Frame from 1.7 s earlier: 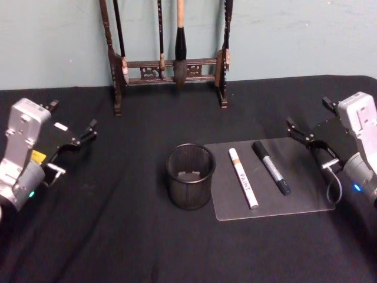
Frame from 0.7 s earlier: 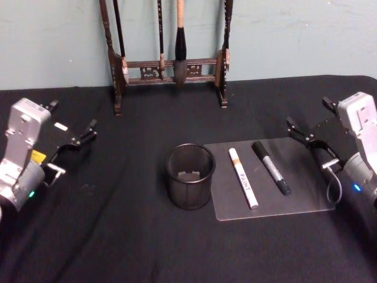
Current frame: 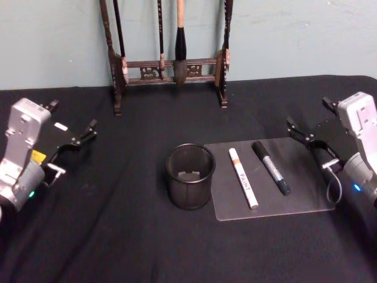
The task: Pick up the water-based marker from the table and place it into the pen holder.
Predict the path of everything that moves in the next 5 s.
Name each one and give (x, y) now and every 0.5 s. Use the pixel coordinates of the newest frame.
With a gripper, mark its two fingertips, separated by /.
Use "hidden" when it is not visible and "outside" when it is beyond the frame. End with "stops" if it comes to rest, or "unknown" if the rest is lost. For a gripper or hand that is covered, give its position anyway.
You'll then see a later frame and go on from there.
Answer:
robot's right gripper: (291, 123)/(325, 104) (291, 123)/(325, 104) (292, 126)/(326, 106) (283, 131)/(314, 113) (249, 139)/(278, 120) (227, 154)/(255, 134) (223, 169)/(250, 150) (225, 176)/(252, 158) (225, 180)/(252, 162) (224, 180)/(251, 162) (222, 177)/(249, 159)

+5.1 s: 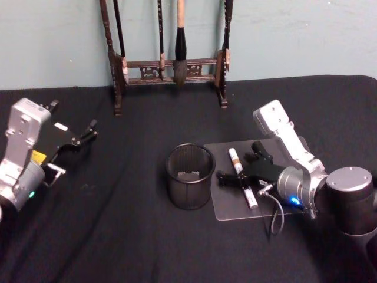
white paint marker: (243, 178) (243, 178) (243, 178) (243, 177) (243, 176) (243, 175) (229, 153) (214, 131) (200, 110) (186, 121) (178, 130)
robot's right gripper: (222, 177)/(249, 159) (221, 178)/(248, 159) (222, 177)/(247, 159) (226, 174)/(242, 163) (233, 170)/(238, 167) (232, 167)/(237, 164) (231, 132)/(236, 128) (220, 101)/(226, 97) (191, 99)/(197, 95) (173, 114)/(178, 109) (167, 121)/(172, 117)

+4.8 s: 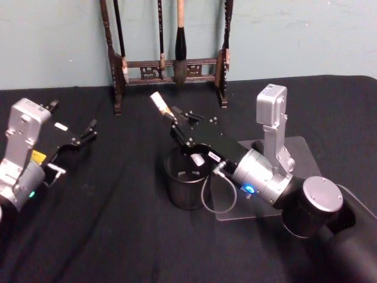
white paint marker: (177, 129) (178, 132) (179, 136) (177, 143) (183, 164) stops
robot's right gripper: (168, 119)/(173, 115) (168, 124)/(173, 120) (169, 128)/(174, 124) (168, 129)/(175, 124) (160, 134)/(180, 118) (167, 131)/(194, 109) (221, 111)/(251, 93) (251, 138)/(281, 121) (255, 159)/(283, 142) (253, 168)/(281, 152) (254, 169)/(282, 153)

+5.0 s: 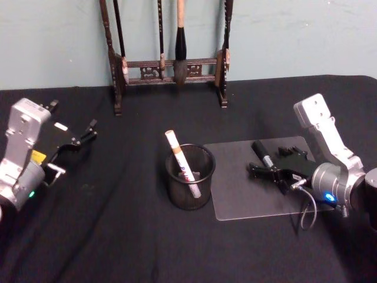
white paint marker: (183, 164) (183, 164) (183, 164) (183, 164) (183, 164) (183, 164) (183, 164) (183, 164) (183, 164) (183, 164) (181, 174)
black marker: (271, 167) (271, 167) (271, 167) (271, 167) (267, 161) (252, 131) (216, 110) (200, 115) (190, 125) (180, 134) (185, 164)
robot's right gripper: (254, 169)/(282, 153) (253, 171)/(281, 156) (254, 171)/(280, 156) (260, 167)/(274, 159) (265, 165)/(271, 162) (250, 136)/(256, 133) (210, 104)/(215, 99) (180, 115)/(186, 110) (175, 124)/(180, 120) (175, 131)/(180, 127) (172, 133)/(182, 124)

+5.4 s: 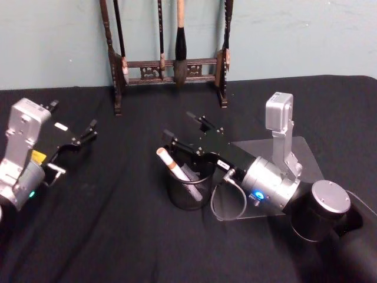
robot's right gripper: (166, 137)/(187, 120) (192, 115)/(219, 97) (249, 116)/(281, 100) (259, 132)/(290, 113) stops

